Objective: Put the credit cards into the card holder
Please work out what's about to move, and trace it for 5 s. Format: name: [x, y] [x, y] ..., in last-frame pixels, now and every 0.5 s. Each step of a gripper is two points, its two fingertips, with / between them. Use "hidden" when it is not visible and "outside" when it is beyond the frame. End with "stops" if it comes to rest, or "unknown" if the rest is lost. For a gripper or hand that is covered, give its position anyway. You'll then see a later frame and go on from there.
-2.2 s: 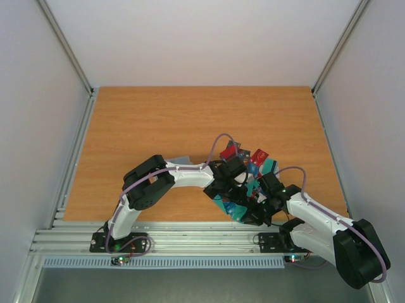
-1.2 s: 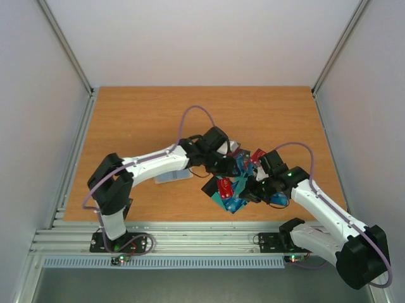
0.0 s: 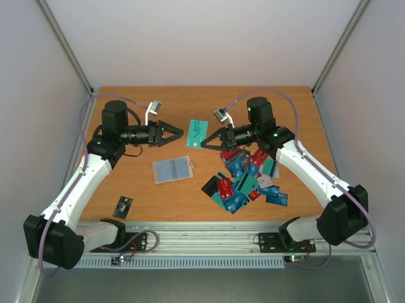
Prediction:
teal VIP card: [197, 134] [191, 134] [188, 134] [176, 143] [166, 159] [165, 161] [167, 162] [169, 165] [170, 167] [173, 169] [175, 169]
robot's left gripper: [181, 135]/[183, 133] [183, 133]/[183, 132] [183, 133]/[183, 133] [170, 137]/[170, 137] [163, 160]/[163, 160] [163, 161]/[163, 161] [165, 162]/[165, 162] [167, 165]/[167, 165] [169, 168]/[169, 168] [171, 170]/[171, 170] [173, 168]/[173, 168]
robot's right gripper: [202, 148]/[202, 148] [196, 149]/[196, 149] [195, 147]/[195, 147] [192, 148]/[194, 145] [187, 159]/[192, 158] [187, 168]/[191, 167] [187, 172]/[190, 172] stops

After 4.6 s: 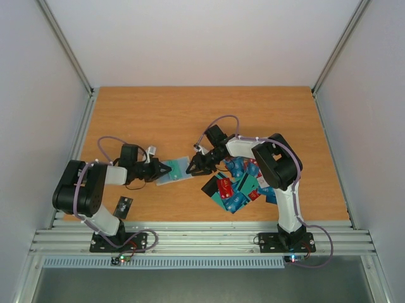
teal VIP card: [173, 169] [176, 168] [178, 168] [180, 168] stops
robot's left gripper: [171, 169]/[171, 169] [174, 168]/[174, 168] [176, 168]/[176, 168] [178, 168]/[178, 168] [180, 168]/[180, 168] [178, 168]/[180, 167] [172, 171]/[178, 167] [157, 174]/[169, 169] [151, 180]/[163, 175] [155, 175]/[161, 174] [156, 173]/[161, 172]
robot's right gripper: [187, 175]/[191, 174] [188, 173]/[192, 172] [188, 172]/[192, 171] [188, 172]/[192, 172] [188, 171]/[192, 171] [189, 171]/[192, 171] [190, 171]/[194, 170] [190, 166]/[194, 165] [186, 167]/[190, 166] stops

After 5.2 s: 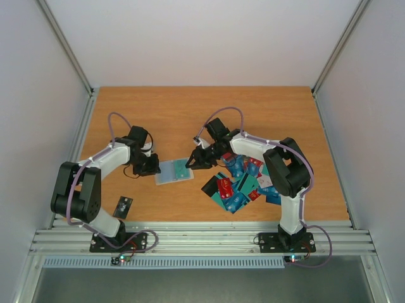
robot's left gripper: [157, 172]/[161, 172] [156, 176]/[163, 175] [161, 175]/[162, 175] [161, 168]/[161, 168] [171, 164]/[171, 164] [182, 166]/[183, 166] [183, 166]/[189, 165] [181, 161]/[190, 160] [199, 172]/[208, 173] [233, 188]/[241, 192] [238, 192]/[245, 196]
robot's right gripper: [187, 169]/[190, 168] [187, 169]/[190, 168] [187, 169]/[190, 168] [188, 169]/[191, 168] [192, 170]/[195, 169] [194, 169]/[198, 168] [196, 165]/[200, 165] [201, 161]/[204, 160] [227, 176]/[235, 176] [244, 197]/[256, 199] [246, 198]/[256, 200]

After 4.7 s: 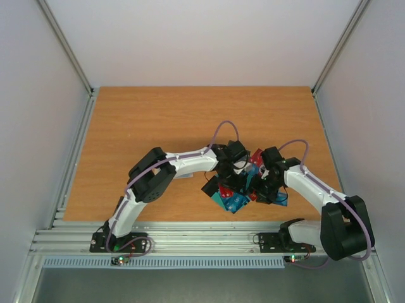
blue VIP card: [235, 202] [235, 208] [232, 212] [230, 213] [232, 213] [234, 213] stops
robot's left gripper: [237, 192]/[245, 195] [237, 197]/[245, 201] [234, 205]/[242, 208] [229, 201]/[237, 205] [223, 208]/[231, 211] [228, 214]/[235, 217] [230, 214]/[237, 217] [225, 208]/[233, 213] [227, 215]/[235, 220] [222, 209]/[231, 215] [225, 213]/[233, 219]
robot's right gripper: [245, 197]/[255, 199] [246, 199]/[256, 201] [244, 204]/[253, 208] [239, 211]/[249, 215] [237, 214]/[246, 220] stops

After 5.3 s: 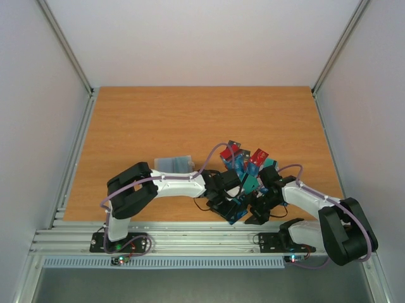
blue VIP card: [236, 214] [236, 214] [236, 214] [236, 213] [237, 211] [237, 210] [237, 203] [236, 194] [228, 178] [214, 158] [203, 145]
robot's left gripper: [227, 216]/[236, 222] [231, 218]/[239, 223] [227, 212]/[235, 218] [229, 219]/[237, 224] [230, 219]/[238, 224] [230, 218]/[238, 223] [230, 216]/[238, 221] [229, 205]/[238, 209] [203, 174]/[213, 177] [183, 158]/[193, 157] [190, 150]/[195, 149]
robot's right gripper: [235, 215]/[245, 221] [234, 215]/[244, 221] [233, 217]/[242, 222] [232, 218]/[241, 223] [236, 221]/[239, 223] [237, 219]/[239, 220] [236, 214]/[236, 214] [232, 205]/[232, 205] [229, 191]/[229, 191] [218, 167]/[218, 167] [205, 155]/[205, 155]

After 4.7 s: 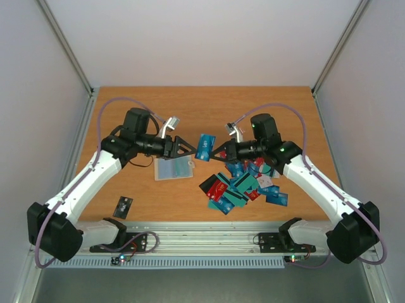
blue VIP card: [205, 147] [202, 143] [198, 140] [197, 138] [195, 137] [192, 140] [186, 151] [182, 158] [179, 160] [177, 161] [176, 162]
robot's left gripper: [189, 152]/[195, 151] [191, 146]/[193, 146] [194, 142]/[194, 142] [193, 140]/[193, 140] [192, 138]/[192, 138] [177, 147]/[182, 143] [156, 160]/[161, 157] [157, 168]/[159, 167] [159, 172]/[159, 171] stops
robot's right gripper: [210, 158]/[210, 158] [204, 153]/[204, 153] [203, 150]/[204, 147] [201, 140]/[201, 139] [200, 138]/[200, 138] [197, 140]/[197, 140] [188, 153]/[188, 153] [183, 159]/[183, 159] [181, 161]/[181, 161] [179, 161]/[179, 161] [178, 163]/[178, 163]

